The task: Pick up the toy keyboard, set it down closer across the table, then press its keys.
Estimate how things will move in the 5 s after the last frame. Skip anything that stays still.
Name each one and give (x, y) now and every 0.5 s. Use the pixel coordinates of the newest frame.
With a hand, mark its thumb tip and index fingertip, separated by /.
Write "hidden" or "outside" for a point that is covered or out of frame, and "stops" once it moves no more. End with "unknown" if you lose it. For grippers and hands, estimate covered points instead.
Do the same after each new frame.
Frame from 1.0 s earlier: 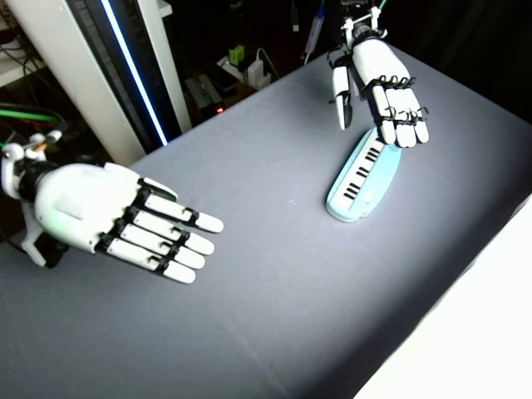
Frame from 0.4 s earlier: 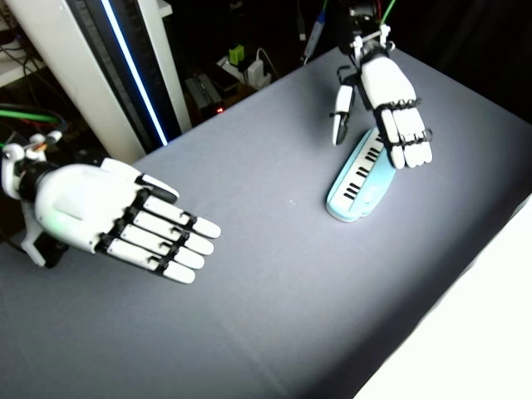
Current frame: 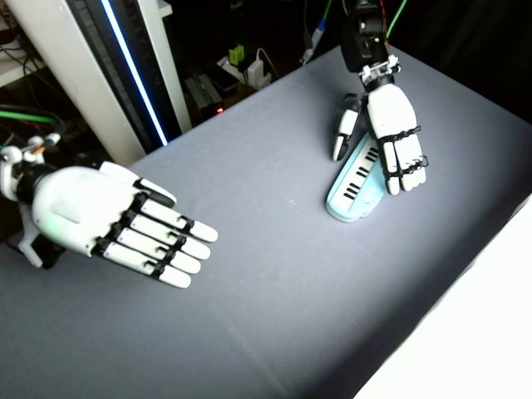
light blue toy keyboard: (366, 171) (366, 171) (367, 170) (328, 180) (289, 190) (264, 199) (261, 208) (258, 218) stops
left robot hand: (174, 203)/(215, 237) (172, 203)/(214, 235) (172, 204)/(214, 236) (172, 197)/(215, 229) (173, 191)/(215, 222) (173, 184)/(215, 215) (172, 178)/(216, 209) (172, 171)/(216, 202) (183, 177)/(229, 211) (195, 183)/(243, 219) (188, 190)/(231, 225)
right robot hand: (337, 159)/(394, 193) (334, 165)/(395, 199) (340, 165)/(393, 199) (307, 167)/(347, 208) (274, 170)/(300, 218) (252, 170)/(273, 222) (247, 164)/(274, 219) (242, 159)/(275, 215) (284, 141)/(330, 179) (327, 123)/(384, 142) (337, 119)/(398, 133)

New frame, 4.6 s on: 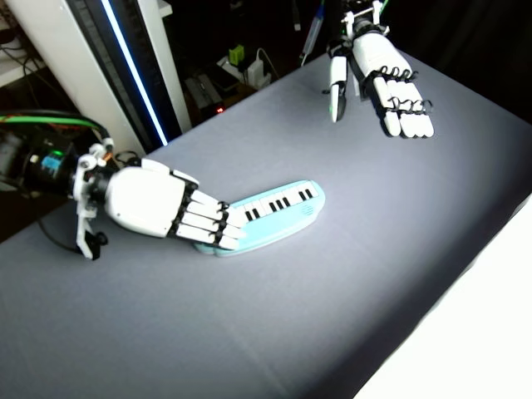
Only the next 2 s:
left robot hand: (197, 185)/(245, 221) (186, 192)/(228, 226) (178, 193)/(221, 225) (175, 176)/(221, 200) (170, 158)/(213, 175)
right robot hand: (335, 120)/(395, 135) (337, 119)/(398, 132) (338, 119)/(400, 130) (343, 105)/(410, 107) (352, 86)/(427, 76)

